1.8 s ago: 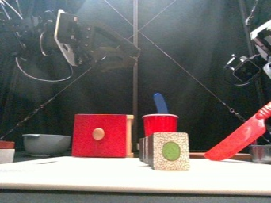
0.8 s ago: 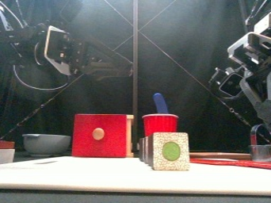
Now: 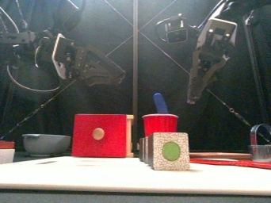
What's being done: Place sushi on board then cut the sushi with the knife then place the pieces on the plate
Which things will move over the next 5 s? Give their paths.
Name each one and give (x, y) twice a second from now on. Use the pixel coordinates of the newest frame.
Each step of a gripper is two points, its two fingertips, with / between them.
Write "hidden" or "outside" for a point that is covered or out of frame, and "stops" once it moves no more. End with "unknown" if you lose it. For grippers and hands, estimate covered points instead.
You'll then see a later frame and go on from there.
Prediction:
sushi piece with green center: (152, 150) (152, 150) (152, 150) (173, 140) (193, 131) (213, 121) (210, 128) (197, 141) (190, 148) stops
robot's left gripper: (110, 83)/(111, 79) (104, 85)/(106, 82) (101, 86)/(103, 83) (98, 90)/(100, 87) (97, 91)/(100, 88) (97, 91)/(100, 89) (97, 91)/(100, 89) (98, 90)/(100, 88) (96, 92)/(98, 91) stops
robot's right gripper: (187, 93)/(185, 102) (162, 111)/(157, 119) (151, 127)/(148, 132) (151, 135)/(148, 139) (160, 128)/(158, 133) (211, 116)/(213, 123) (208, 125)/(214, 130) (189, 140)/(198, 144) (187, 146)/(195, 150) (184, 142)/(196, 148) (192, 118)/(199, 126)

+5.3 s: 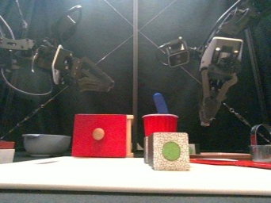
sushi piece with red center: (158, 150) (158, 150) (158, 150) (158, 150) (158, 150) (168, 146) (209, 132) (213, 142) (203, 148) stops
robot's left gripper: (99, 89)/(102, 87) (99, 93)/(102, 91) (98, 99)/(101, 98) (98, 100)/(101, 99) (97, 100)/(101, 99) (96, 102)/(100, 101) (95, 102)/(99, 102) (95, 103)/(99, 103) (95, 103)/(99, 103) (95, 103)/(99, 103) (98, 101)/(103, 100)
robot's right gripper: (201, 114)/(197, 123) (161, 121)/(160, 128) (157, 124)/(156, 131) (156, 128)/(154, 134) (156, 133)/(154, 138) (161, 133)/(160, 136) (212, 128)/(214, 132) (208, 139)/(215, 142) (196, 148)/(203, 150) (192, 144)/(203, 148) (203, 128)/(212, 132)

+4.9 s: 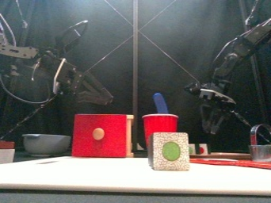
sushi piece with red center: (164, 150) (164, 150) (164, 150) (164, 150) (164, 150) (164, 150) (180, 135) (207, 127) (216, 138) (215, 149) (216, 149)
robot's left gripper: (97, 102)/(101, 101) (104, 95)/(110, 92) (109, 88)/(115, 84) (106, 91)/(111, 87) (102, 95)/(106, 92) (102, 95)/(106, 92) (99, 98)/(104, 96) stops
robot's right gripper: (200, 133)/(210, 136) (204, 107)/(204, 108) (193, 74)/(188, 93) (170, 101)/(165, 118) (162, 122)/(157, 132) (165, 131)/(159, 139) (170, 130)/(167, 135) (217, 129)/(218, 132) (214, 142)/(220, 144) (208, 149)/(218, 150) (213, 145)/(224, 146)

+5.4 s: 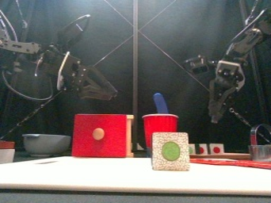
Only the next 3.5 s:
sushi piece with green center: (171, 151) (171, 151) (170, 151) (176, 143) (204, 119) (213, 131) (222, 143) (228, 150)
robot's left gripper: (100, 97)/(105, 95) (102, 96)/(107, 93) (101, 96)/(106, 94) (100, 98)/(104, 96) (99, 99)/(103, 97) (99, 101)/(103, 99) stops
robot's right gripper: (209, 116)/(211, 123) (186, 94)/(179, 115) (171, 128)/(162, 141) (169, 132)/(165, 137) (210, 120)/(209, 122) (229, 136)/(234, 137) (221, 152)/(230, 152) (221, 143)/(232, 142)

